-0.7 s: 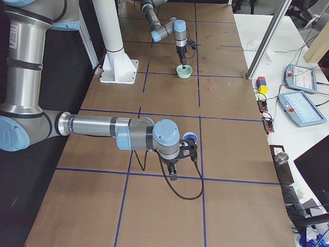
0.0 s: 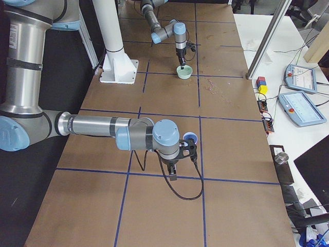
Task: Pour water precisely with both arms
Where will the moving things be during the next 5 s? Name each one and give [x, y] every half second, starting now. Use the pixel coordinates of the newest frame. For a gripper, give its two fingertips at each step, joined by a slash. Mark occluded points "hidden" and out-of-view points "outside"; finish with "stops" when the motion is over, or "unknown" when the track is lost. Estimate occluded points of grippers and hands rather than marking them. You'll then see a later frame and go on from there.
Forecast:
pale green bowl: [185, 72] [188, 64] [191, 55] [195, 46] [194, 33] [192, 28] [189, 27] [187, 25] [184, 29] stops
robot's left gripper: [183, 68]/[184, 70] [185, 67]/[185, 67] [190, 57]/[190, 58] [195, 44]/[195, 44] [196, 31]/[196, 31] [193, 21]/[193, 21] [189, 20]/[189, 20] [189, 23]/[189, 23] [186, 27]/[186, 27] [187, 27]/[186, 28] [190, 23]/[188, 26]

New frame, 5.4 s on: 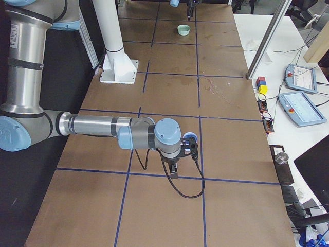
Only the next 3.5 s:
robot's left gripper: [193, 18]/[190, 21] [195, 7]/[192, 11] outside outside outside outside outside outside

